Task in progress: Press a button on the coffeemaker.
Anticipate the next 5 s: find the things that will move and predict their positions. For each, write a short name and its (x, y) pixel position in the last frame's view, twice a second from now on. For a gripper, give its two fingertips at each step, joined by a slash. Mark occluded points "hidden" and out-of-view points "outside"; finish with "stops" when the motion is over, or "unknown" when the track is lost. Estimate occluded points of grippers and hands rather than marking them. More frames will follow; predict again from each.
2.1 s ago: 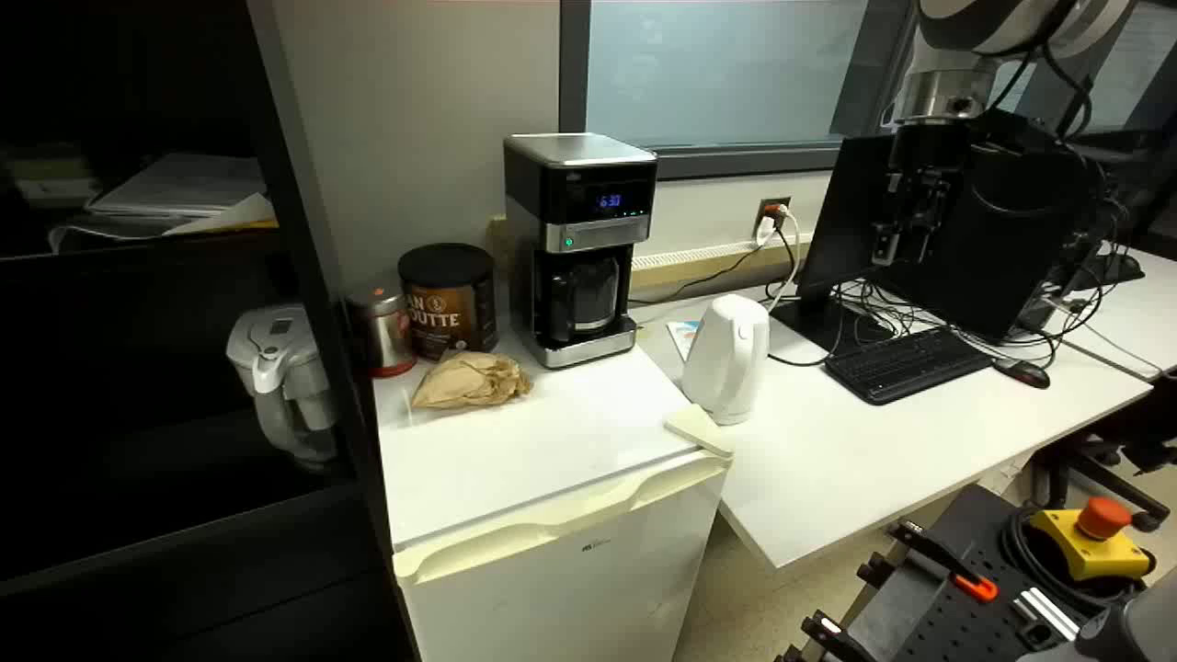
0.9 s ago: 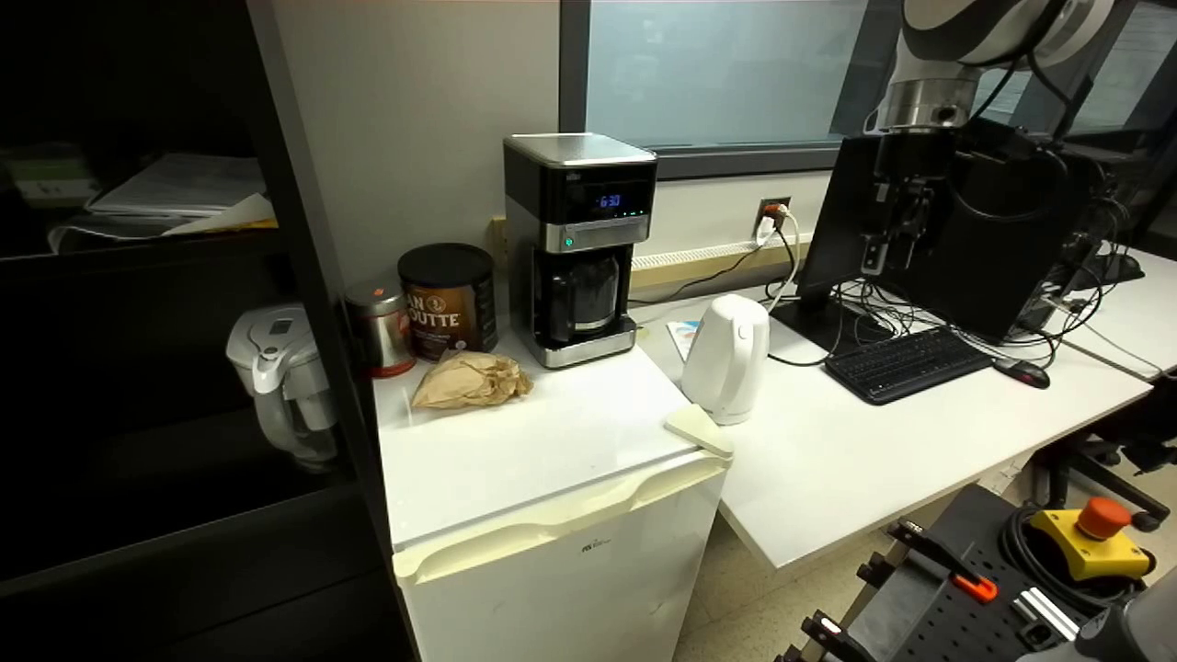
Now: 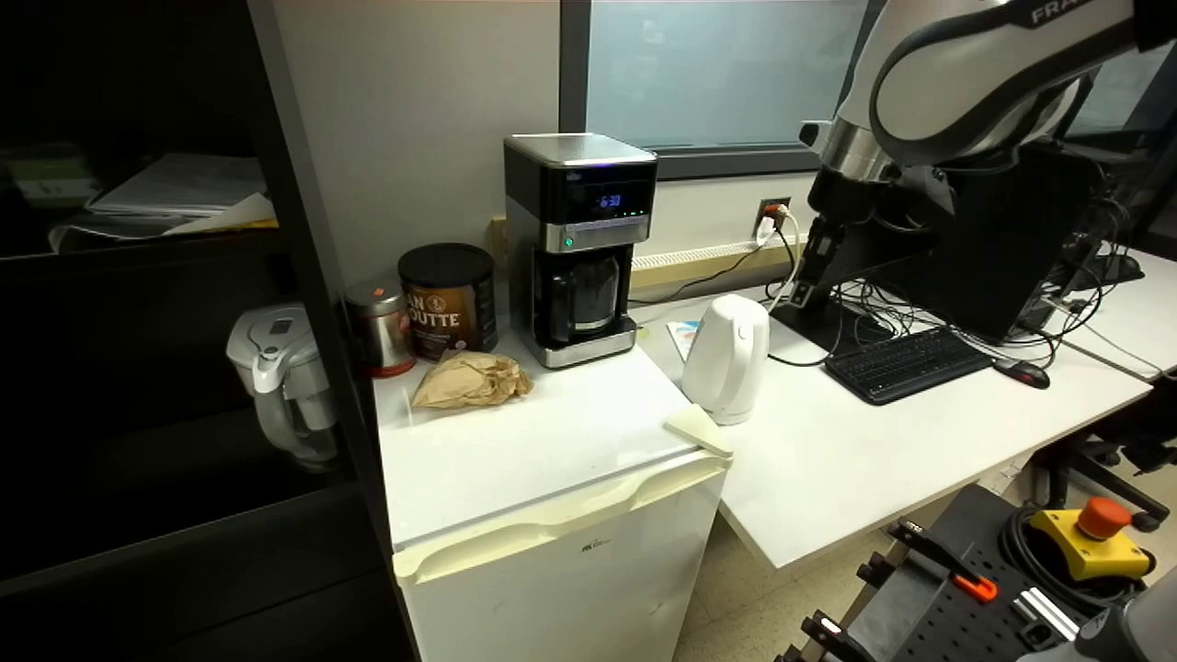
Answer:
gripper: (805, 272)/(795, 302) (751, 268)/(745, 303) (734, 239)/(732, 250) (724, 227)/(724, 230) (695, 270)/(694, 272) (686, 274)/(686, 275) (676, 264)/(675, 265) (661, 250)/(660, 251) (650, 242)/(649, 243) (646, 234)/(646, 236) (646, 229)/(646, 231)

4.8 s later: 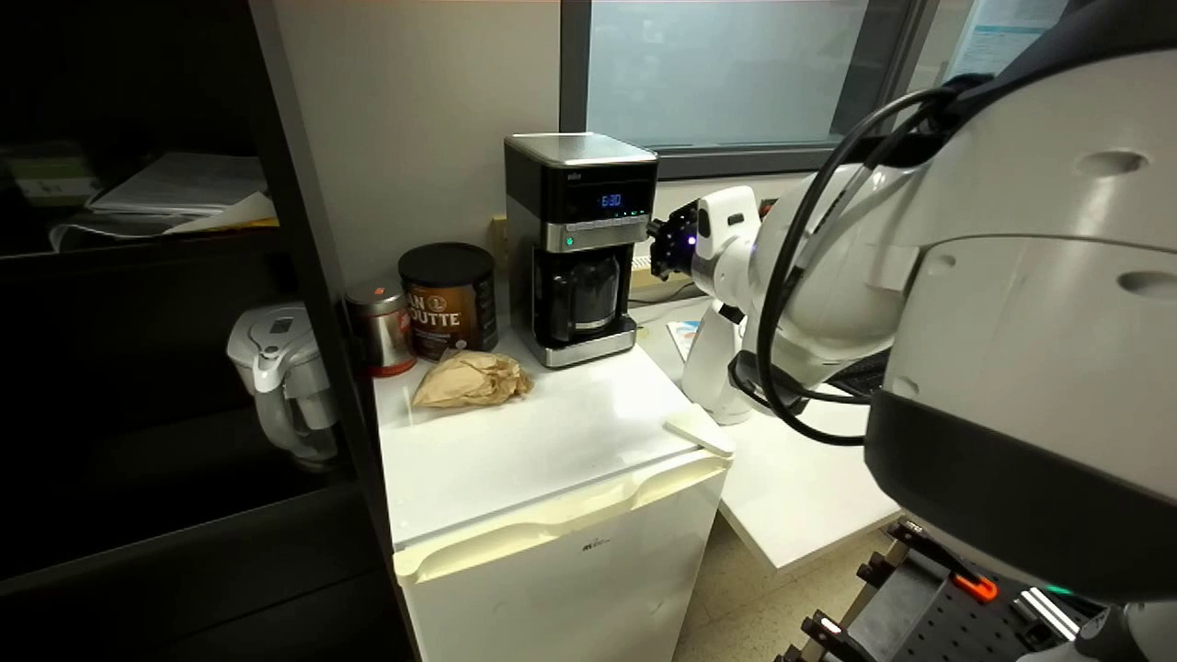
gripper: (646, 230)/(646, 231) (644, 227)/(644, 228) (639, 224)/(638, 225) (633, 223)/(633, 224) (633, 223)/(632, 224) (632, 227)/(631, 228) (631, 231)/(630, 231) (634, 230)/(634, 231) (650, 219)/(649, 219) (668, 229)/(667, 230) (687, 253)/(686, 254)

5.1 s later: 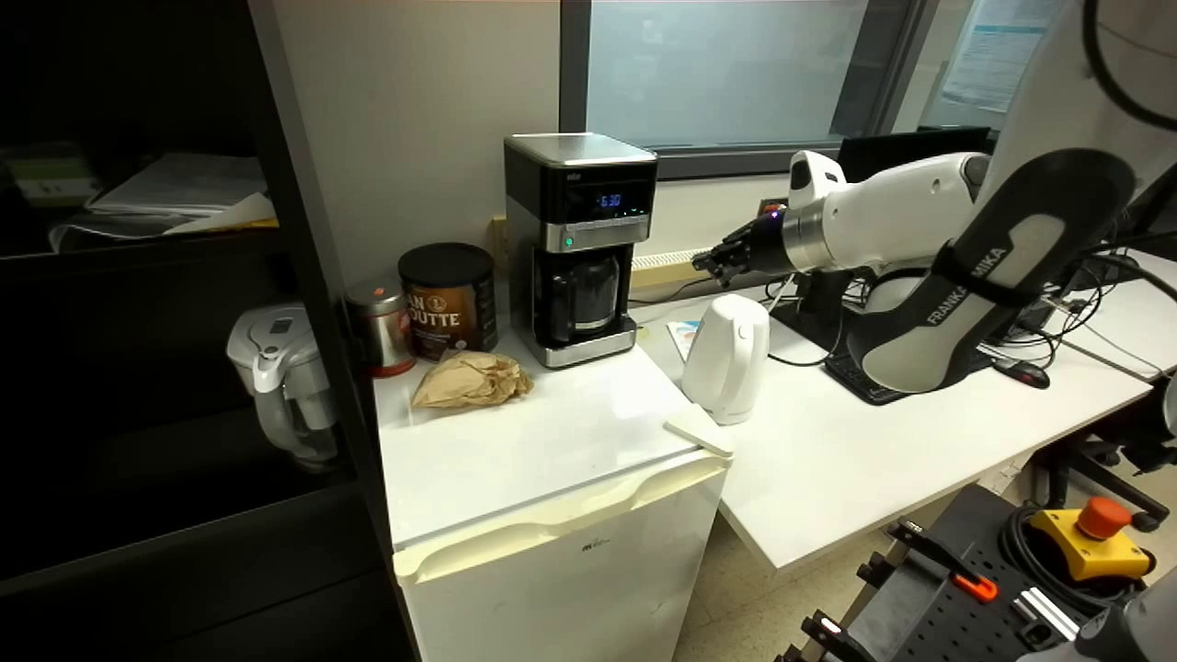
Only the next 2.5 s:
gripper: (692, 264)/(691, 265) (711, 326)/(710, 327) (710, 360)/(709, 360) (743, 345)/(743, 346) (823, 344)/(822, 345) (867, 343)/(867, 344)

